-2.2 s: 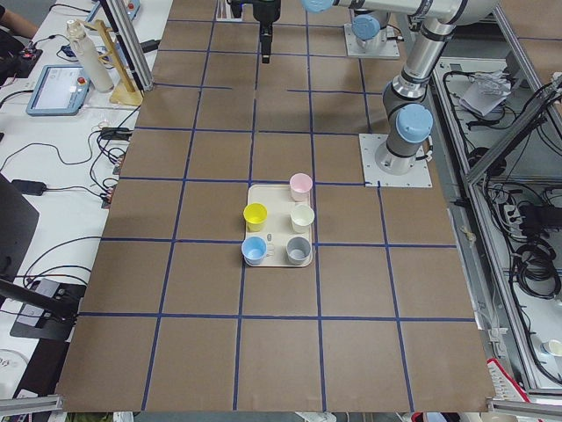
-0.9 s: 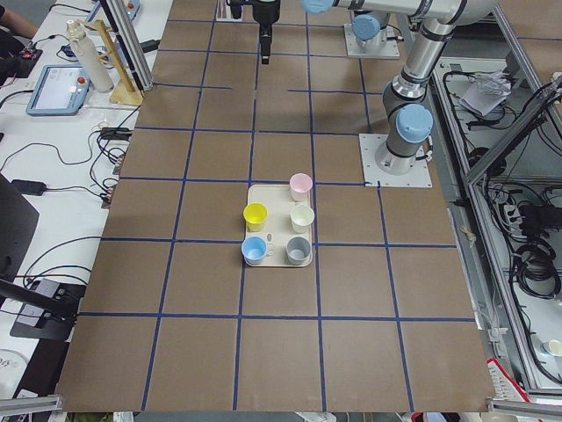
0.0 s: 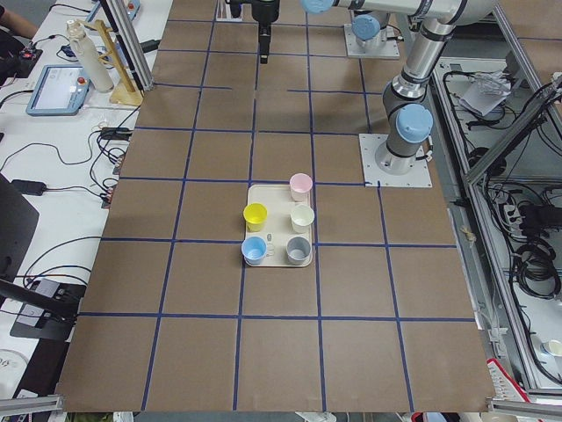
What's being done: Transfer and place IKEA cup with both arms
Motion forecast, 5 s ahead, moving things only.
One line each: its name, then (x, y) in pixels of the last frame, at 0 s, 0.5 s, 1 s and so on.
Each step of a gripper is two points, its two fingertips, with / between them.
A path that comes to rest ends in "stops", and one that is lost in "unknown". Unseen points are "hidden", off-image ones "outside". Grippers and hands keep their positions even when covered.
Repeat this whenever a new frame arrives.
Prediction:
robot's left gripper: (264, 64)/(264, 46) (264, 64)/(264, 46) (266, 62)/(266, 44) (266, 61)/(267, 42) (270, 56)/(270, 35) (275, 52)/(272, 24) (259, 36)/(253, 7) (245, 26)/outside (251, 18)/outside (256, 18)/outside (254, 13)/outside

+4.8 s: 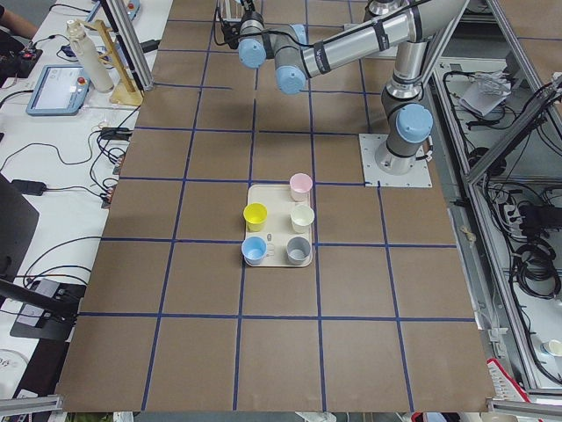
light blue cup: hidden hidden hidden hidden hidden hidden hidden hidden (265, 163) (266, 188) (264, 189)
robot's left gripper: (256, 16)/outside (253, 10)/outside (249, 2)/outside (247, 0)/outside (246, 0)/outside (244, 4)/(244, 3) (241, 50)/(241, 49) (250, 117)/(250, 117) (264, 172)/(264, 172) (264, 196)/(264, 195) (262, 197)/(262, 197)

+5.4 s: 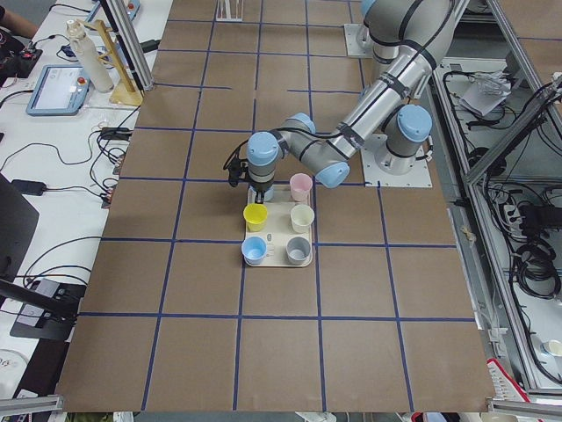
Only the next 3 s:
robot's left gripper: (261, 196)/(261, 196) (260, 195)/(260, 194) (257, 200)/(258, 193) (252, 202)/(256, 179) (250, 174)/(253, 151) (253, 111)/(254, 91) (264, 63)/(262, 46)

